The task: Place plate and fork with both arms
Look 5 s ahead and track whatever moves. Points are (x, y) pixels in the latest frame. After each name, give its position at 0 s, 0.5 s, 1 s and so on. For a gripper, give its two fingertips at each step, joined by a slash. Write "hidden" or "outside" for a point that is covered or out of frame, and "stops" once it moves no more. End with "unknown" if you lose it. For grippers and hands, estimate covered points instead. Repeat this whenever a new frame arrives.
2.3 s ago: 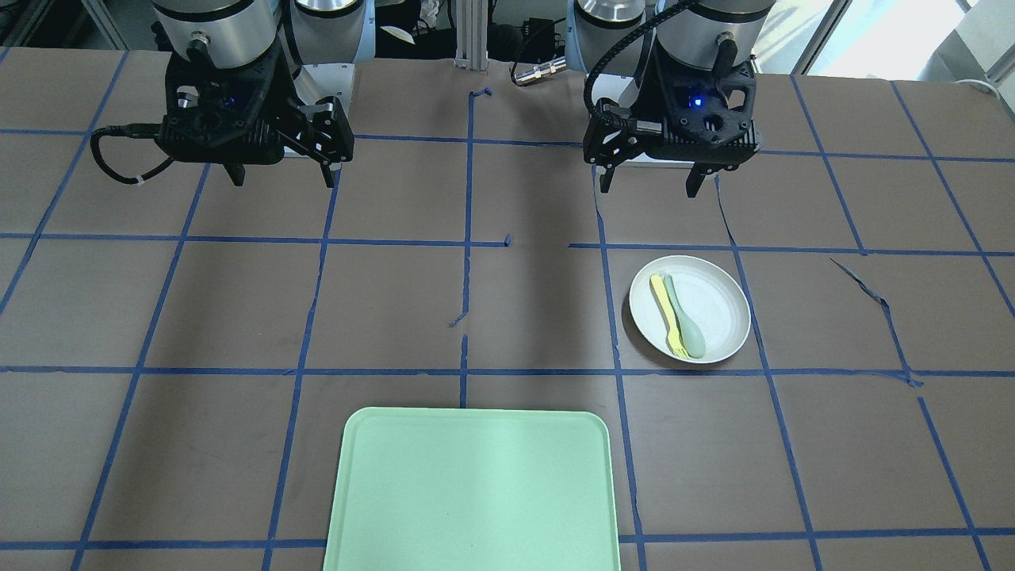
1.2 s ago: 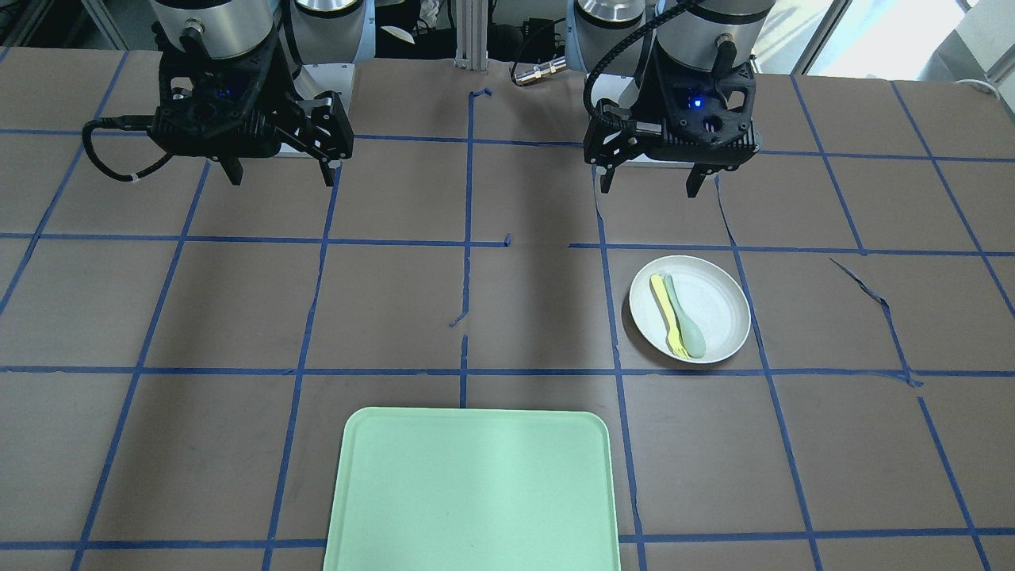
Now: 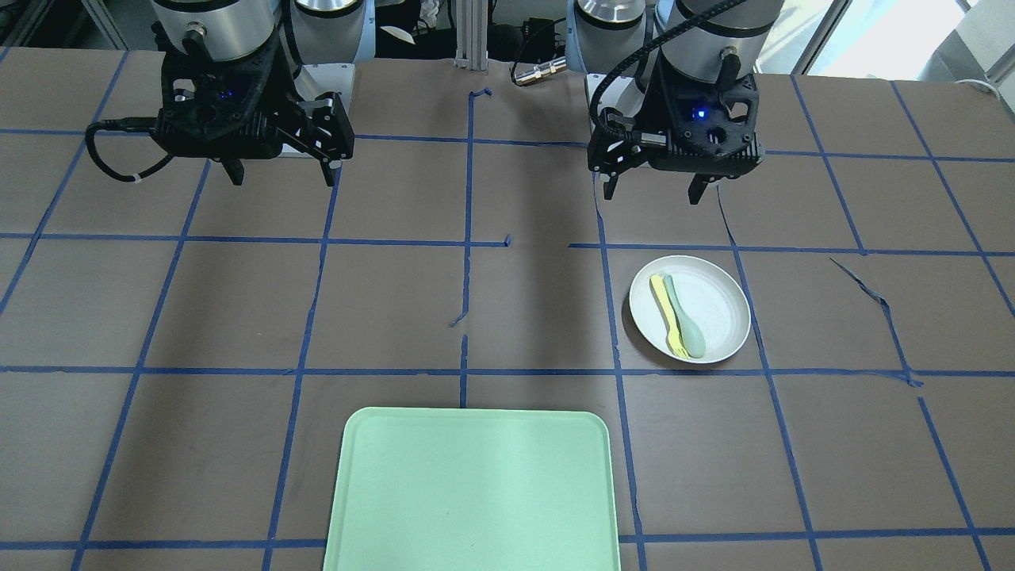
white round plate: (690, 308) (690, 308) (690, 309) (690, 313) (690, 317) (642, 384) (571, 482) (495, 507) (483, 509) (489, 507) (494, 505)
yellow plastic fork: (668, 316) (668, 316) (668, 317) (668, 322) (668, 327) (623, 395) (556, 495) (484, 519) (472, 522) (478, 520) (483, 517)
pale green spoon: (685, 316) (685, 316) (685, 317) (684, 321) (684, 325) (641, 388) (577, 480) (504, 506) (494, 509) (501, 507) (508, 505)
robot's left gripper: (691, 201)/(614, 198) (766, 269)/(705, 268) (764, 302)/(721, 299) (746, 313)/(728, 312) (740, 315)/(739, 315) (741, 358)/(739, 358) (643, 484)/(641, 484) (556, 528)/(553, 528) (558, 523)/(555, 522) (590, 530)/(554, 522) (686, 454)/(616, 445)

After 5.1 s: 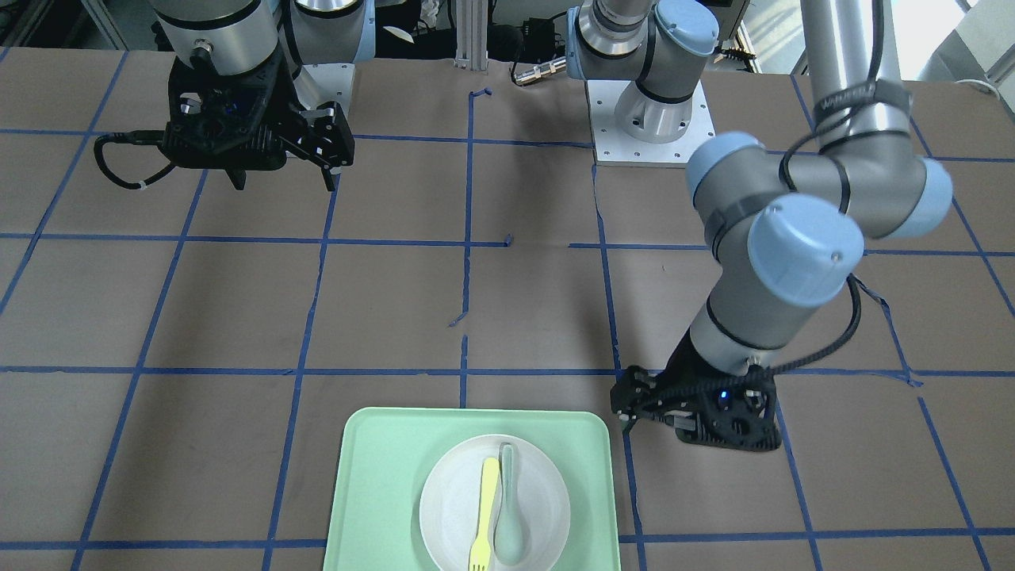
yellow plastic fork: (484, 517) (484, 517) (484, 517) (484, 517) (484, 517) (484, 517) (484, 517) (477, 514) (467, 508) (429, 500) (396, 493)
robot's left gripper: (692, 437)/(621, 429) (696, 279)/(618, 272) (688, 242)/(611, 234) (688, 247)/(612, 240) (688, 251)/(612, 244) (688, 254)/(612, 247) (688, 254)/(612, 247) (688, 254)/(612, 248) (688, 256)/(612, 249) stops
robot's right gripper: (330, 186)/(246, 184) (327, 189)/(243, 187) (370, 250)/(286, 253) (470, 397)/(392, 403) (494, 491)/(443, 489) (501, 511)/(461, 506) (501, 505)/(468, 501) (491, 503)/(478, 502) (481, 487)/(468, 486) (408, 469)/(394, 470) (399, 473)/(382, 475)

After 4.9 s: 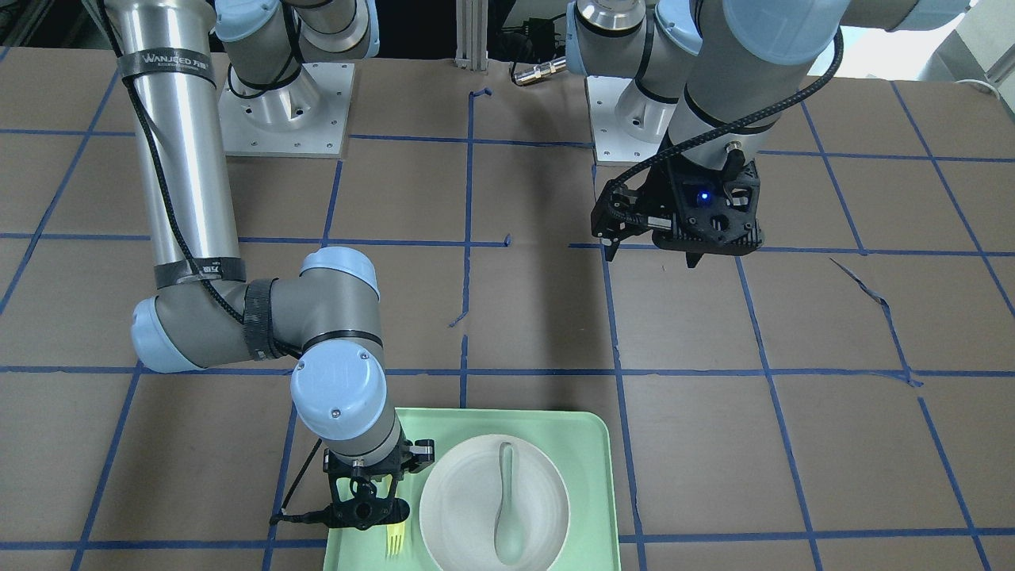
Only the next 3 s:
robot's left gripper: (684, 262)/(609, 256) (685, 259)/(610, 252) (687, 251)/(611, 244) (688, 244)/(612, 237) (693, 247)/(615, 240) (695, 239)/(617, 232) (695, 235)/(616, 228)
robot's right gripper: (398, 474)/(384, 475) (402, 431)/(336, 435) (318, 294)/(240, 292) (281, 222)/(198, 214) (280, 209)/(195, 201) (290, 211)/(206, 206) (293, 219)/(209, 214)

